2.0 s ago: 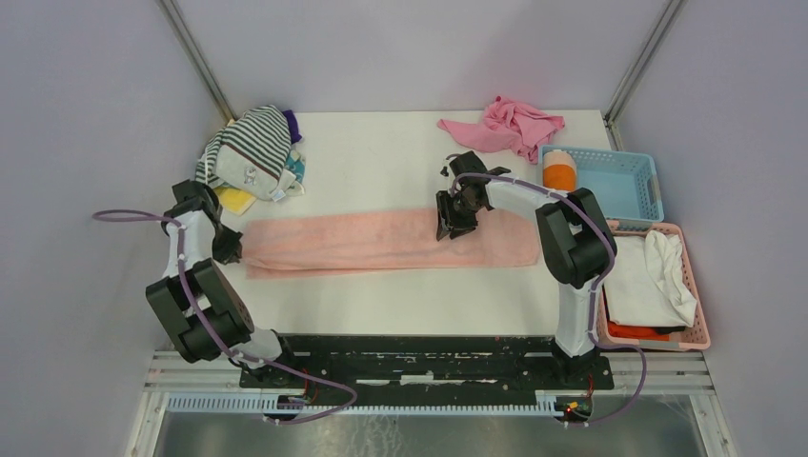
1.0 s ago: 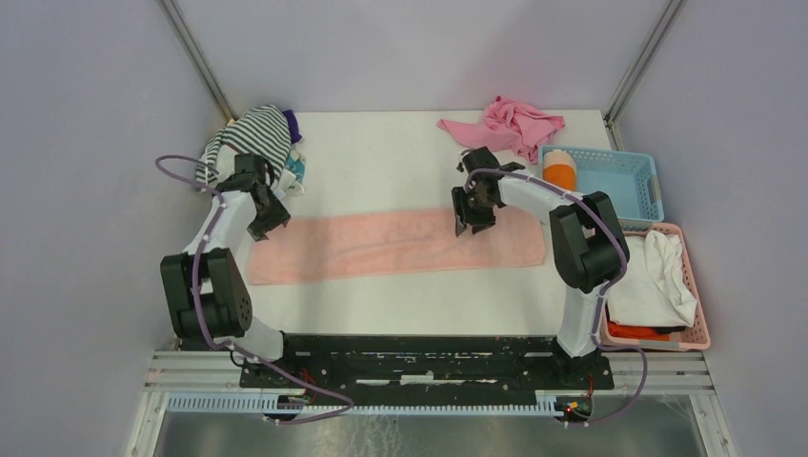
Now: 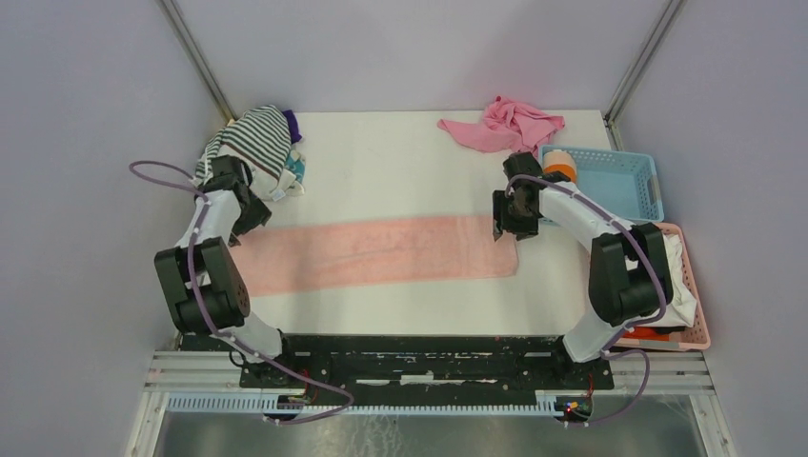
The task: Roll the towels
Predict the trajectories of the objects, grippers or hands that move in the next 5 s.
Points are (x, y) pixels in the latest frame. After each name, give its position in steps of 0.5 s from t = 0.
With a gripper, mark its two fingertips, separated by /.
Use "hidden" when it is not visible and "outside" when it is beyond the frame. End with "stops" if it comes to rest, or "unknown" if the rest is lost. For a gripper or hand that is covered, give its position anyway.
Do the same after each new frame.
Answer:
peach towel: (374, 252) (375, 253) (378, 254) (406, 250) (445, 246) (432, 250) (423, 252) (421, 252) (419, 251) stops
robot's left gripper: (239, 242)/(262, 224) (263, 229)/(295, 214) (270, 220)/(302, 206) (284, 220)/(315, 207) (315, 256)/(341, 242) (340, 268)/(353, 260) (347, 266)/(353, 263) (350, 266)/(355, 264) (335, 270)/(349, 261) (345, 257)/(366, 247) (347, 263)/(356, 256)
robot's right gripper: (497, 237)/(516, 238) (500, 252)/(517, 254) (506, 254)/(506, 254) (582, 193)/(582, 193) (509, 200)/(509, 200) (415, 223)/(415, 223) (376, 247)/(376, 247) (365, 252)/(365, 252) (358, 267)/(371, 263) (441, 237)/(457, 235) (467, 254)/(481, 257)

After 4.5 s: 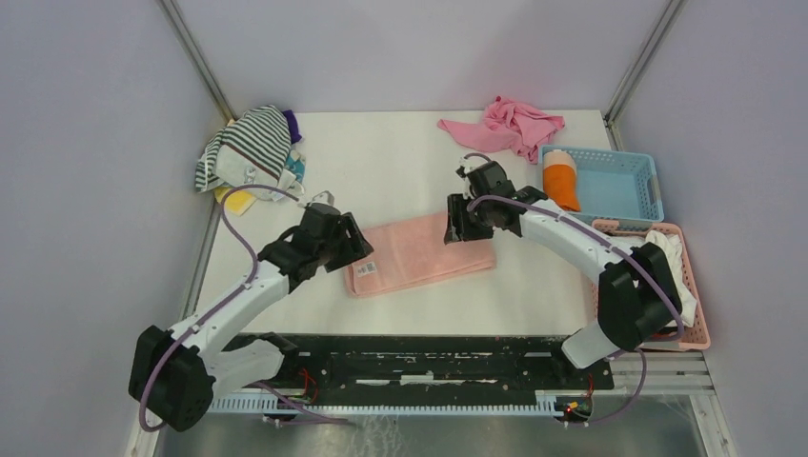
peach towel: (419, 252) (414, 252) (408, 251) (405, 252) (401, 254) (405, 245) (409, 236) stops
robot's left gripper: (350, 257)/(371, 248) (345, 263)/(355, 255) (346, 241)/(362, 230) (345, 228)/(361, 216) (387, 194)/(412, 188) (371, 239)/(395, 233) (385, 216)/(410, 212) (368, 246)/(384, 242) (369, 273)/(377, 270) (347, 269)/(371, 256) (328, 281)/(349, 262)
robot's right gripper: (444, 240)/(460, 238) (467, 253)/(481, 257) (448, 209)/(460, 212) (453, 232)/(465, 236) (425, 290)/(440, 287) (448, 283)/(456, 281) (425, 292)/(430, 291) (402, 279)/(410, 277) (400, 293)/(407, 291) (392, 310)/(405, 295) (402, 315)/(410, 298)

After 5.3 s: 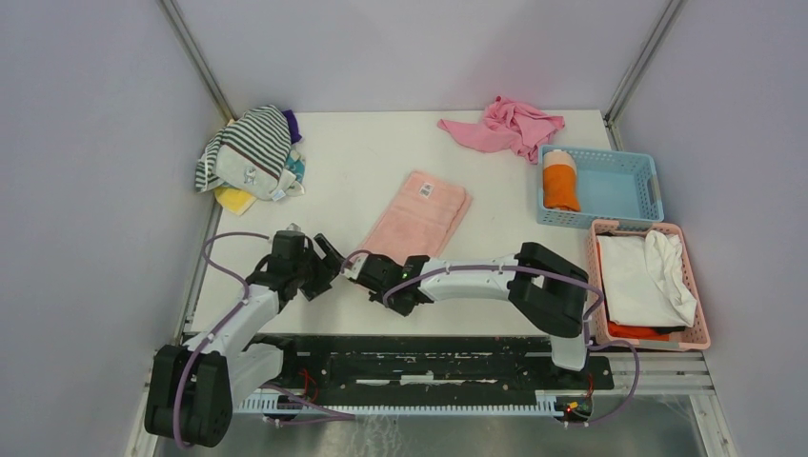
robot's left gripper: (331, 284)/(352, 265) (338, 287)/(356, 269) (347, 278)/(352, 273) (329, 277)/(347, 260) (329, 291)/(345, 270) (340, 282)/(353, 267) (352, 269)/(360, 260) (360, 262)/(368, 255) stops
robot's right gripper: (403, 305)/(404, 303) (403, 308)/(403, 308) (398, 311)/(398, 311) (395, 311)/(395, 311) (393, 305)/(393, 305) (393, 301)/(393, 301) (397, 300)/(397, 300) (396, 297)/(406, 288) (386, 295)/(394, 283) (393, 295)/(400, 283) (400, 287)/(405, 281)

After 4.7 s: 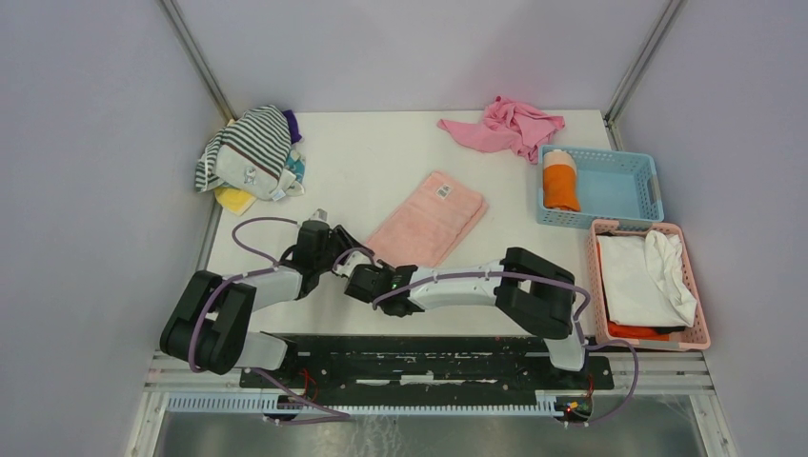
peach towel: (423, 231) (415, 245) (409, 256) (412, 255) (416, 250) (420, 244) (420, 242) (420, 243) (417, 253) stops
robot's left gripper: (363, 260)/(372, 252) (361, 261)/(374, 250) (338, 276)/(356, 259) (343, 289)/(362, 271) (358, 274)/(369, 264) (362, 270)/(373, 261) (363, 270)/(373, 261) (362, 270)/(374, 260) (345, 273)/(362, 255) (354, 281)/(371, 263) (371, 269)/(380, 260)
robot's right gripper: (396, 293)/(403, 282) (401, 285)/(401, 285) (385, 310)/(385, 310) (388, 304)/(388, 304) (392, 299)/(395, 299) (393, 303)/(409, 286) (387, 307)/(397, 288) (396, 299)/(396, 299) (389, 304)/(389, 304) (393, 301)/(393, 301) (397, 297)/(404, 296)

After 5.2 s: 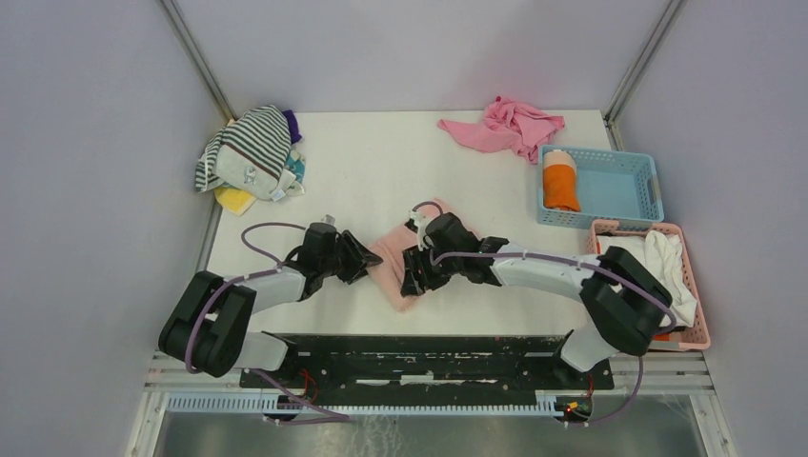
peach towel: (420, 254) (424, 247) (424, 248) (424, 251) (421, 258) (424, 257) (424, 255) (419, 253) (419, 251) (415, 247) (398, 265)
robot's left gripper: (372, 268)/(381, 260) (370, 269)/(380, 260) (369, 270)/(379, 260) (362, 275)/(380, 257) (367, 280)/(384, 261) (379, 264)/(392, 248) (380, 263)/(383, 260) (372, 268)/(375, 264) (371, 268)/(374, 264) (370, 267)/(373, 263) (348, 272)/(365, 253)
robot's right gripper: (402, 293)/(414, 286) (388, 305)/(399, 289) (394, 304)/(401, 292) (399, 297)/(399, 297) (396, 298)/(396, 298) (406, 300)/(406, 300) (410, 298)/(414, 297) (395, 302)/(409, 283) (390, 308)/(399, 290) (395, 297)/(401, 286) (389, 297)/(389, 297)

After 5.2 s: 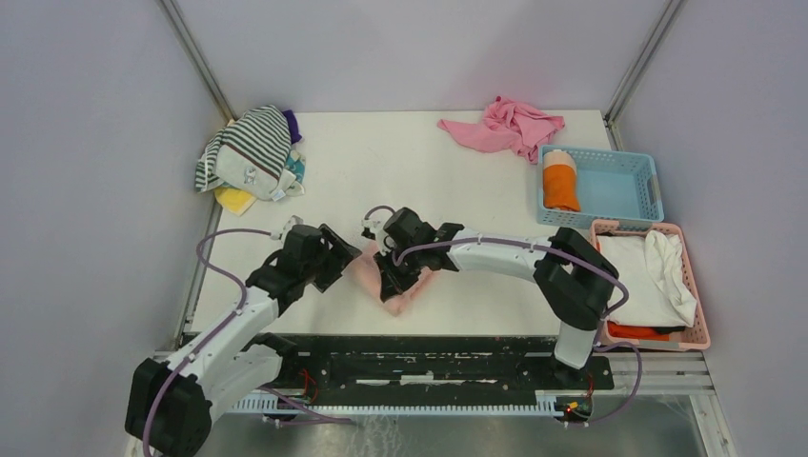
robot's left gripper: (340, 272)/(359, 251) (344, 284)/(363, 263) (342, 287)/(354, 271) (346, 284)/(350, 278) (360, 281)/(363, 275) (360, 279)/(363, 272) (360, 278)/(363, 271) (351, 276)/(364, 256) (344, 283)/(360, 263) (353, 276)/(363, 263) (360, 274)/(369, 264)
robot's right gripper: (384, 296)/(384, 296) (377, 299)/(377, 299) (371, 299)/(371, 299) (366, 300)/(369, 300) (382, 300)/(398, 282) (378, 310)/(390, 287) (386, 302)/(389, 296) (386, 296)/(386, 296) (380, 299)/(380, 299) (383, 298)/(383, 298) (388, 305)/(404, 291)

